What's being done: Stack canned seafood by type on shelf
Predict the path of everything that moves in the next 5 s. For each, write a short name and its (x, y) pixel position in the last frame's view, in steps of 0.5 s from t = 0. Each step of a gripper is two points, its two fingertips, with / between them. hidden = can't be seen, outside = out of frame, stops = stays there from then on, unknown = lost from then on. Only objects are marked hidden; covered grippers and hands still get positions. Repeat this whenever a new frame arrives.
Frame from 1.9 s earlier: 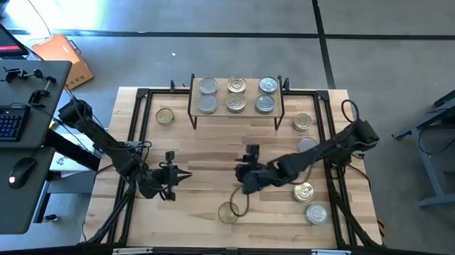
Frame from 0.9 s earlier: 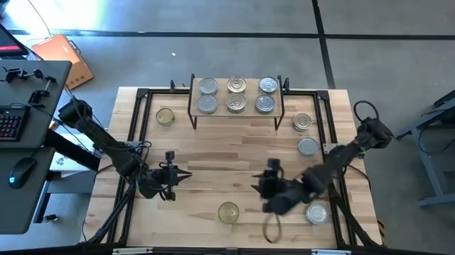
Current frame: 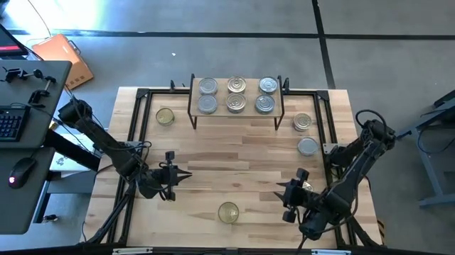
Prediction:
gold can: (228, 212) (228, 212) (228, 212) (228, 212) (228, 212) (228, 212) (228, 211) (227, 210) (227, 205) (228, 190) (227, 188)
robot's left gripper: (192, 174)/(192, 175) (192, 174)/(192, 175) (192, 174)/(192, 175) (195, 176)/(195, 177) (196, 177)/(196, 178) (197, 175)/(197, 176) (198, 174)/(198, 175) (203, 178)/(203, 179) (211, 181)/(211, 182) (213, 179)/(214, 180) (220, 177)/(220, 178)
robot's right gripper: (274, 191)/(277, 183) (282, 186)/(286, 174) (298, 205)/(301, 192) (290, 183)/(294, 175) (299, 159)/(304, 151) (299, 158)/(303, 151) (255, 178)/(257, 169) (236, 225)/(232, 216) (234, 215)/(232, 213) (233, 206)/(231, 201) (228, 199)/(226, 191)

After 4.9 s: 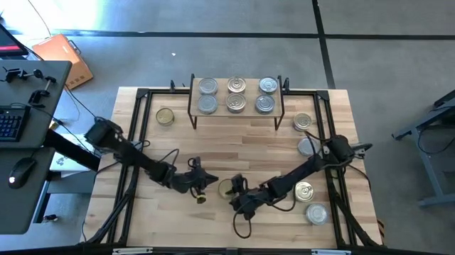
gold can: (227, 188) (228, 186) (233, 187) (231, 182) (230, 178) (231, 177) (230, 176) (231, 176) (237, 177) stops
robot's left gripper: (218, 179)/(218, 179) (221, 183)/(221, 183) (216, 190)/(216, 190) (222, 191)/(220, 197) (226, 178)/(224, 187) (227, 179)/(226, 185) (225, 176)/(224, 183) (225, 171)/(225, 180) (226, 171)/(225, 181) (230, 179)/(227, 190) (239, 177)/(236, 184)
robot's right gripper: (229, 201)/(226, 192) (231, 193)/(231, 193) (237, 194)/(237, 194) (232, 186)/(232, 186) (230, 184)/(230, 184) (228, 183)/(228, 183) (229, 180)/(229, 180) (229, 179)/(229, 179) (229, 175)/(229, 175) (245, 184)/(245, 182) (253, 191)/(253, 187)

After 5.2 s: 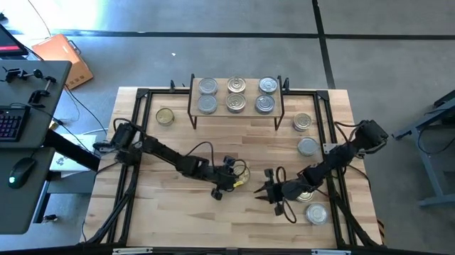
gold can: (240, 174) (239, 177) (237, 181) (237, 181) (240, 175) (250, 137) (258, 107) hidden hidden hidden (269, 82)
robot's left gripper: (238, 178)/(236, 184) (236, 187)/(236, 187) (235, 188)/(235, 188) (236, 188)/(236, 188) (234, 187)/(234, 188) (218, 179)/(218, 179) stops
robot's right gripper: (255, 197)/(254, 193) (253, 203)/(250, 194) (249, 196)/(246, 186) (241, 191)/(238, 181) (239, 187)/(238, 182) (248, 179)/(248, 173) (258, 101)/(260, 95) (263, 86)/(266, 81) (264, 90)/(268, 81) (265, 91)/(269, 81) (260, 120)/(265, 110)

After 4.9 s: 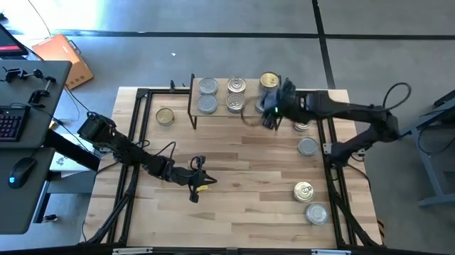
silver pull-tab can: (304, 192) (304, 192) hidden hidden (264, 182) (248, 184) (243, 185) (240, 187) (238, 189) (240, 191) (239, 187)
robot's left gripper: (217, 182)/(217, 182) (217, 182)/(217, 182) (218, 182)/(218, 182) (218, 182)/(218, 182) (219, 186)/(219, 186) (233, 193)/(233, 194) (232, 193)/(231, 193) (226, 178)/(226, 178) (229, 192)/(229, 192) (222, 181)/(222, 181) (229, 188)/(229, 188)
robot's right gripper: (263, 107)/(269, 97) (269, 184)/(271, 172) (305, 188)/(308, 183) (288, 190)/(288, 190) (279, 175)/(279, 175) (259, 193)/(259, 192) (258, 180)/(258, 180) (251, 194)/(251, 194) (247, 189)/(247, 189) (247, 206)/(247, 205) (245, 202)/(243, 195)

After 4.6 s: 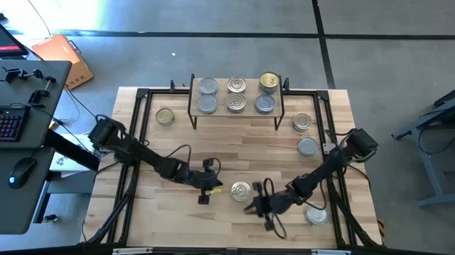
silver pull-tab can: (241, 191) (238, 186) (235, 182) (233, 178) (232, 177) (233, 177) (233, 176) (235, 176) (236, 177) (238, 176) (241, 174)
robot's left gripper: (223, 184)/(223, 184) (229, 188)/(229, 188) (229, 195)/(229, 195) (231, 191)/(228, 196) (227, 182)/(224, 189) (224, 170)/(224, 179) (220, 170)/(220, 179) (227, 172)/(226, 181) (229, 178)/(227, 188) (235, 179)/(233, 184) (240, 183)/(239, 184)
robot's right gripper: (244, 212)/(244, 210) (245, 201)/(243, 196) (240, 196)/(240, 196) (232, 185)/(232, 185) (231, 183)/(231, 183) (230, 183)/(230, 183) (229, 176)/(229, 176) (227, 174)/(227, 174) (231, 178)/(231, 178) (241, 196)/(240, 191) (250, 199)/(248, 189)

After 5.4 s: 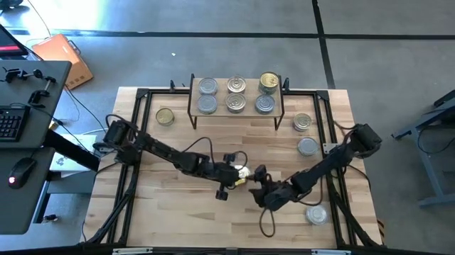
silver pull-tab can: (241, 174) (243, 171) (245, 174) (243, 168) (232, 119) (234, 74) hidden hidden hidden hidden hidden
robot's left gripper: (242, 179)/(242, 179) (243, 177)/(243, 177) (233, 175)/(232, 178) (214, 173)/(214, 177) (207, 179)/(207, 182) (204, 174)/(205, 178) stops
robot's right gripper: (249, 189)/(246, 178) (240, 180)/(241, 170) (243, 182)/(243, 175) (243, 183)/(244, 175) (230, 127)/(231, 119) (232, 83)/(233, 75) (234, 92)/(234, 84) (234, 93)/(234, 86) (234, 93)/(235, 84) (235, 85)/(235, 77) (232, 91)/(233, 80)

